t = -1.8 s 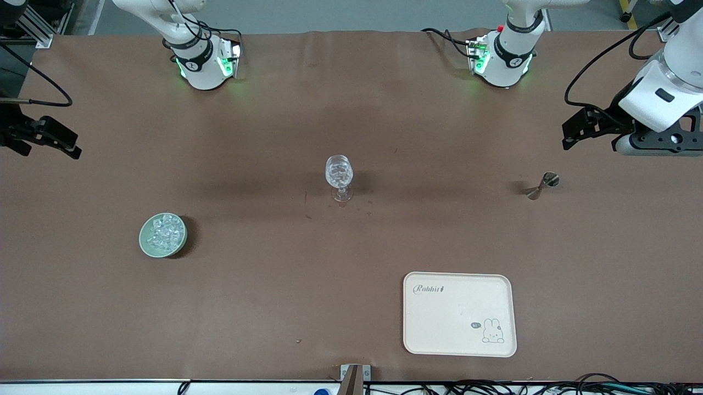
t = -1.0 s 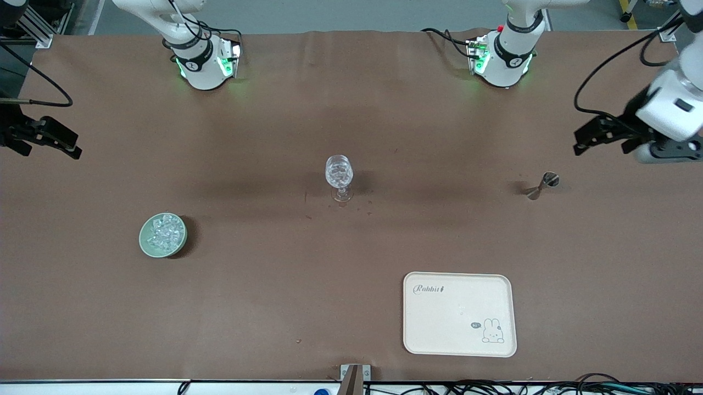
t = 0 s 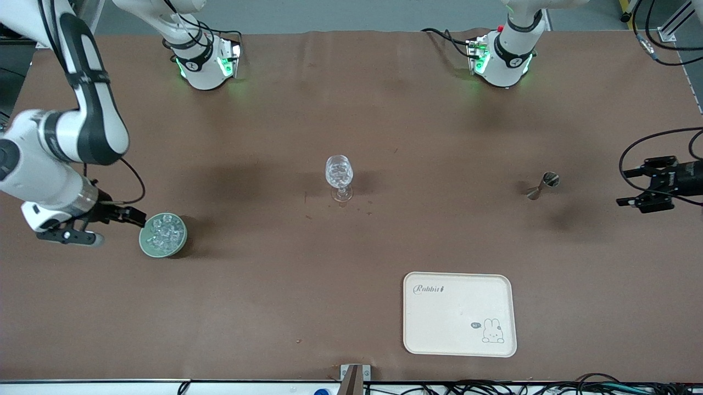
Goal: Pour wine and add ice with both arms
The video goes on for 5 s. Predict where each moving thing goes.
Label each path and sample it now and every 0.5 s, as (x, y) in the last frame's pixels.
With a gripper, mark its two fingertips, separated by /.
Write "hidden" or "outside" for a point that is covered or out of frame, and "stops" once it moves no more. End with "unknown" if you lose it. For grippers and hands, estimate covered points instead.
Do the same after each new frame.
metal jigger: (543, 185) (543, 185) (543, 185) (543, 185) (543, 185) (543, 185) (543, 185) (543, 185) (544, 184) (552, 181) (533, 167)
robot's left gripper: (618, 202)/(623, 177) (586, 201)/(584, 174) (563, 200)/(559, 174) (549, 198)/(543, 173) (539, 199)/(534, 174) (538, 195)/(534, 178) (542, 193)/(539, 180) (541, 195)/(537, 182) (539, 191)/(537, 185) (551, 188)/(549, 181) (538, 175)/(537, 168)
robot's right gripper: (109, 220)/(141, 223) (132, 233)/(162, 237) (145, 231)/(170, 235) (158, 229)/(175, 232) (157, 229)/(174, 232) (154, 231)/(170, 234) (155, 232)/(168, 235) (158, 233)/(166, 235) (155, 234)/(164, 235) (116, 227)/(126, 228) (68, 207)/(80, 209)

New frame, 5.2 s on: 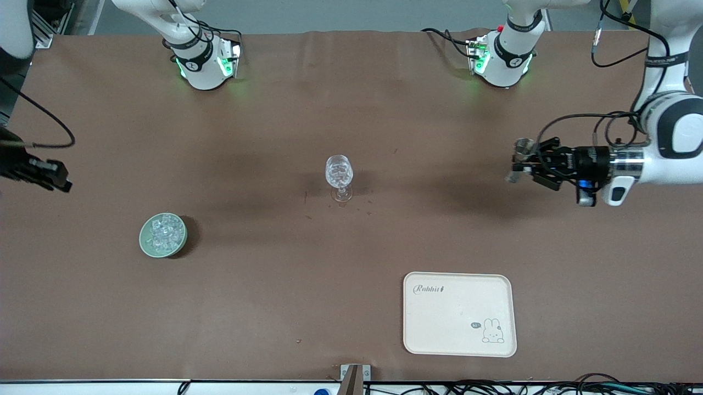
metal jigger: (520, 159) (456, 155) (393, 153) (368, 156) (355, 167) (350, 165) (348, 165) (350, 163) (353, 160) (382, 182) (429, 225)
robot's left gripper: (514, 167)/(514, 160) (444, 158)/(446, 150) (392, 164)/(393, 156) (369, 169)/(370, 161) (363, 180)/(365, 172) (357, 175)/(360, 168) (359, 175)/(362, 169) (359, 176)/(362, 170) (356, 169)/(358, 162) (390, 189)/(391, 182) (430, 237)/(429, 228)
robot's right gripper: (56, 188)/(69, 189) (45, 159)/(58, 160) (52, 160)/(66, 160) (58, 160)/(71, 160) (59, 159)/(73, 160) (60, 159)/(74, 160) (61, 159)/(74, 160) (61, 159)/(74, 160) (65, 157)/(78, 157) (114, 148)/(127, 149) (221, 148)/(231, 152)

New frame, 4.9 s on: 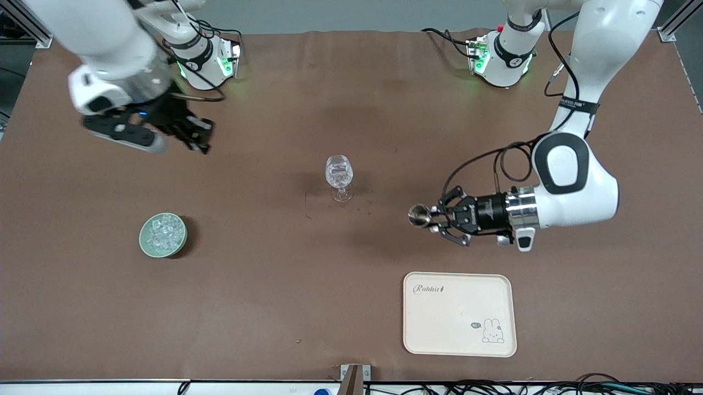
metal jigger: (422, 216) (459, 264) (470, 283) (483, 294) (492, 297) (495, 297) stops
robot's left gripper: (423, 227)/(422, 218) (458, 273)/(455, 265) (465, 293)/(461, 286) (483, 303)/(479, 296) (490, 305)/(485, 298) (514, 304)/(498, 278) (541, 277)/(532, 246) (570, 286)/(567, 260) (608, 254)/(626, 245) (600, 208)/(643, 212) (583, 136)/(630, 141)
robot's right gripper: (199, 147)/(210, 150) (281, 150)/(291, 154) (310, 163)/(320, 167) (318, 173)/(328, 176) (325, 169)/(335, 172) (328, 164)/(337, 167) (329, 165)/(338, 168) (325, 163)/(343, 169) (295, 160)/(328, 172) (175, 164)/(217, 178) (56, 174)/(103, 182)

